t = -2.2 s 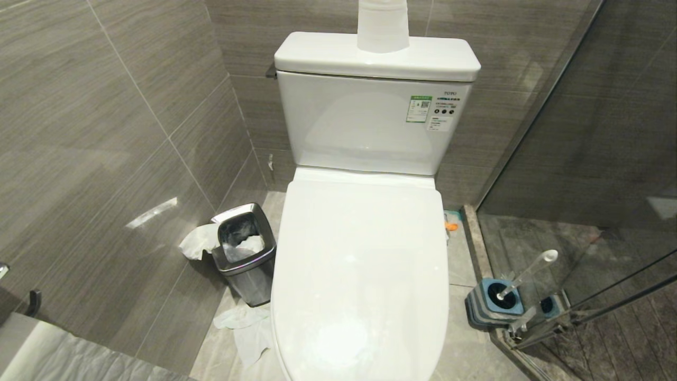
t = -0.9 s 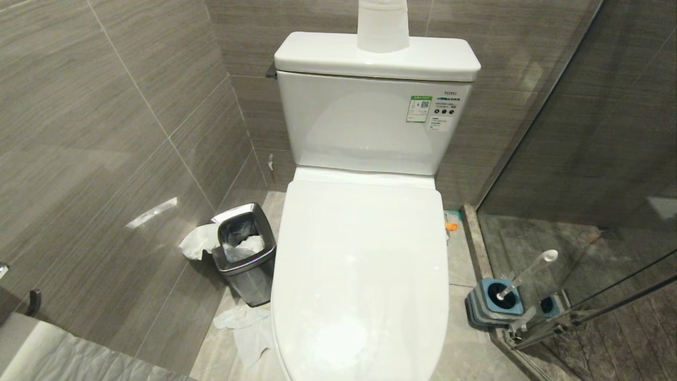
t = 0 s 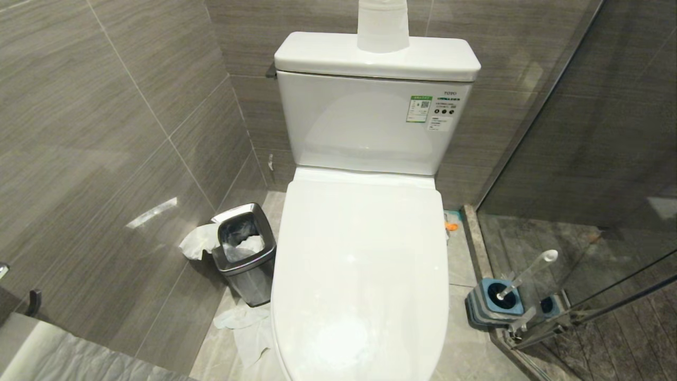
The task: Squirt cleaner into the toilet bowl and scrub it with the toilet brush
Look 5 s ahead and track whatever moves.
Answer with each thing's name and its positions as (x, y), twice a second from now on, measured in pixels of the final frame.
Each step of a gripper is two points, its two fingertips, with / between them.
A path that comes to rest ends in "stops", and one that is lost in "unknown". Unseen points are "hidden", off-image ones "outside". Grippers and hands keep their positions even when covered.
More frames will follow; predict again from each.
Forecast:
robot's left gripper: outside outside outside outside outside outside (83, 177)/(85, 178) (139, 160)/(140, 161) (194, 156)/(195, 156) (227, 193)/(227, 194) (252, 236)/(252, 236)

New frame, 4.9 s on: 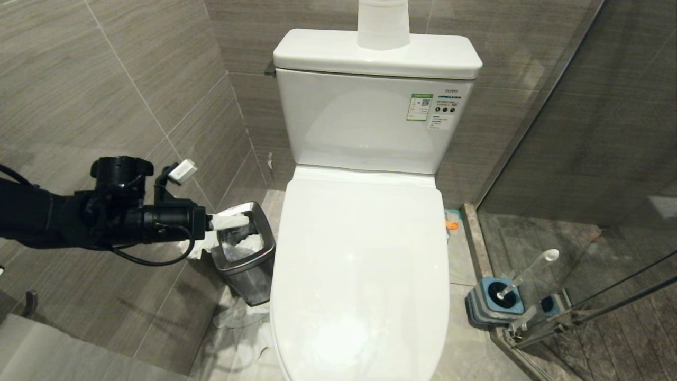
robot's left gripper: (246, 222)/(246, 222) (256, 261)/(256, 261) (262, 276)/(262, 276) (257, 286)/(257, 286) (247, 289)/(247, 284) (246, 298)/(244, 287) (249, 308)/(245, 299) (254, 325)/(252, 316) (263, 329)/(264, 323) (270, 334)/(273, 329) (270, 331)/(276, 329)

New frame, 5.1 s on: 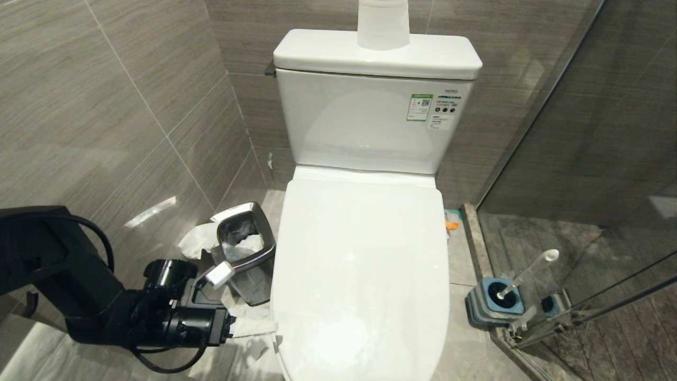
white toilet lid and seat: (361, 286) (361, 286) (361, 286) (362, 286) (362, 286) (363, 286) (363, 285) (365, 283) (369, 265) (372, 233) (376, 193)
robot's left gripper: (270, 331)/(277, 330) (273, 332)/(282, 335) (278, 336)/(288, 342) (283, 345)/(291, 352) (289, 335)/(292, 345) (290, 329)/(289, 341) (289, 319)/(287, 333) (288, 299)/(284, 309) (291, 271)/(282, 272) (291, 243)/(279, 240) (291, 198)/(275, 177)

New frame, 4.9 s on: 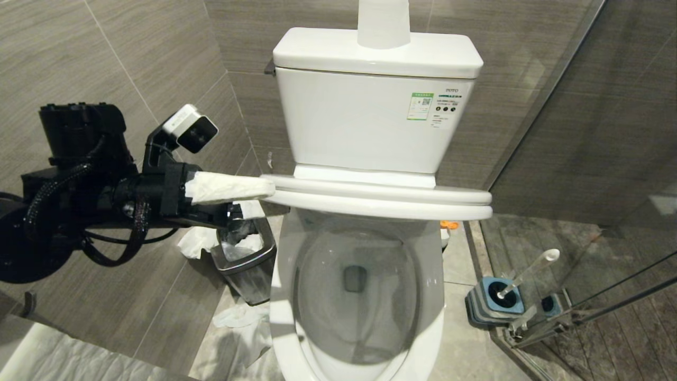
white toilet lid and seat: (376, 198) (378, 164) (379, 133) (379, 106) (378, 93) (376, 90) stops
robot's left gripper: (292, 205)/(275, 188) (291, 159)/(270, 126) (308, 128)/(308, 95) (313, 107)/(328, 76) (310, 88)/(336, 65) (312, 77)/(343, 60) (319, 95)/(354, 86) (322, 103)/(358, 97) (324, 113)/(359, 108) (324, 106)/(360, 98) (333, 67)/(365, 20)

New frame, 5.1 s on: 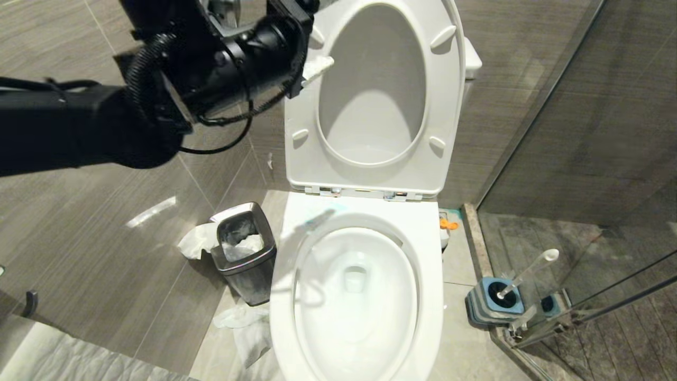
robot's left gripper: (333, 57)/outside (273, 51)/outside (207, 21)/outside (182, 3)/outside outside (174, 4)/outside outside outside outside outside outside

